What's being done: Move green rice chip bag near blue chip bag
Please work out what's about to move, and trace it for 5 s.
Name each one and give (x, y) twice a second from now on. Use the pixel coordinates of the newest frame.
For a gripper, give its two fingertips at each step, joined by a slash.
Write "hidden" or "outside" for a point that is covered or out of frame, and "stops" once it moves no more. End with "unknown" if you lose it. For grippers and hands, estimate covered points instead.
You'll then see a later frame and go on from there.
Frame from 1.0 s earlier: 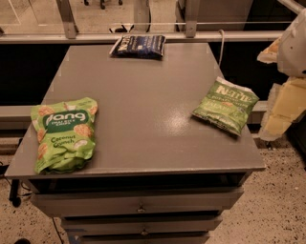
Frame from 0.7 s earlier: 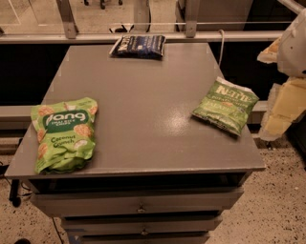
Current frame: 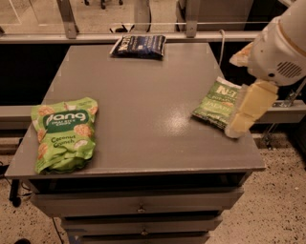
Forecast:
green Dang rice chip bag: (65, 135) (65, 135) (65, 135) (65, 135) (65, 135) (64, 134) (63, 132) (63, 131) (75, 122) (95, 108) (106, 104)
robot gripper: (231, 134)/(231, 61) (180, 140)/(186, 72) (128, 154)/(142, 86) (86, 168)/(106, 97) (54, 176)/(79, 102) (49, 173)/(65, 109) (46, 168)/(61, 122) (46, 164)/(59, 123) (63, 147)/(71, 115) (85, 129)/(93, 101) (98, 120)/(104, 95)

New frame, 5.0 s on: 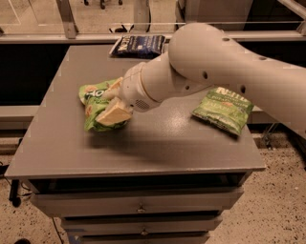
green Dang rice chip bag: (106, 104) (114, 99) (122, 94) (138, 79) (153, 63) (172, 55) (186, 48) (186, 46) (182, 48) (176, 48) (173, 48)
robot gripper: (98, 120)/(104, 95) (106, 113)/(111, 90) (114, 107)/(118, 85) (131, 92)/(134, 72) (148, 77)/(150, 58) (167, 66)/(170, 49) (183, 56)/(185, 41) (183, 51)/(185, 38) (178, 50)/(181, 39) (172, 49)/(175, 39) (169, 54)/(174, 32)

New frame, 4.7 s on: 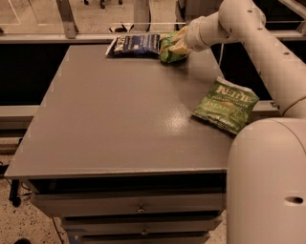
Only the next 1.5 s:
robot gripper: (170, 49)/(173, 39) (168, 56)/(174, 28) (167, 64)/(176, 18) (166, 69)/(177, 10)

